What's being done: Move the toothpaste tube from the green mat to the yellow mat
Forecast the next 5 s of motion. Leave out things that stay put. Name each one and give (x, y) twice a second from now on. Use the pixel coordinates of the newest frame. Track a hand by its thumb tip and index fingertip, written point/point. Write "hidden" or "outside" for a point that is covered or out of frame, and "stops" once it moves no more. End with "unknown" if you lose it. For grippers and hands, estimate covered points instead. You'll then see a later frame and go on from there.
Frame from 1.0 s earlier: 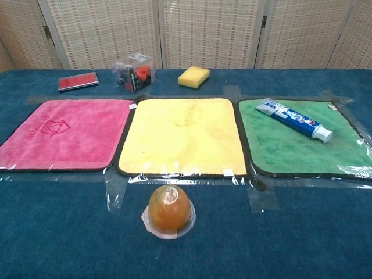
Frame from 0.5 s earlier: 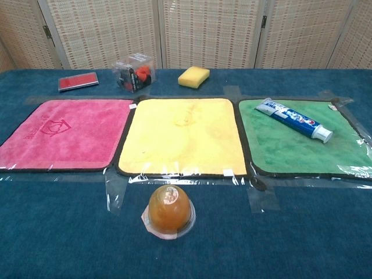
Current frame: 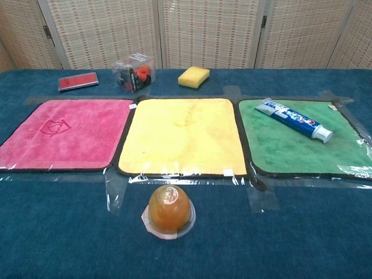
blue and white toothpaste tube: (294, 120) (294, 120) (294, 120) (294, 120) (289, 122) (275, 128) (262, 136) (257, 138) (256, 138) (253, 137) (223, 124)
five-fingered robot hand: outside (352, 115)/(320, 66) (340, 115)/(310, 68) (327, 118)/(298, 76) (312, 122)/(282, 81) (285, 124)/(256, 83) (287, 117)/(254, 70) (292, 133)/(256, 86) (298, 152)/(258, 105) (290, 158)/(246, 112) (247, 144)/(208, 98)

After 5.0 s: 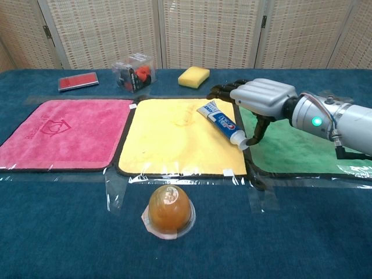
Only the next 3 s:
blue and white toothpaste tube: (223, 124) (221, 125) (220, 125) (207, 125) (186, 124) (193, 124) (203, 127)
five-fingered robot hand: (247, 144)/(208, 98) (253, 129)/(214, 81) (248, 127)/(213, 84) (214, 133)/(180, 92) (197, 124)/(161, 77) (259, 99)/(226, 43) (371, 78)/(349, 20)

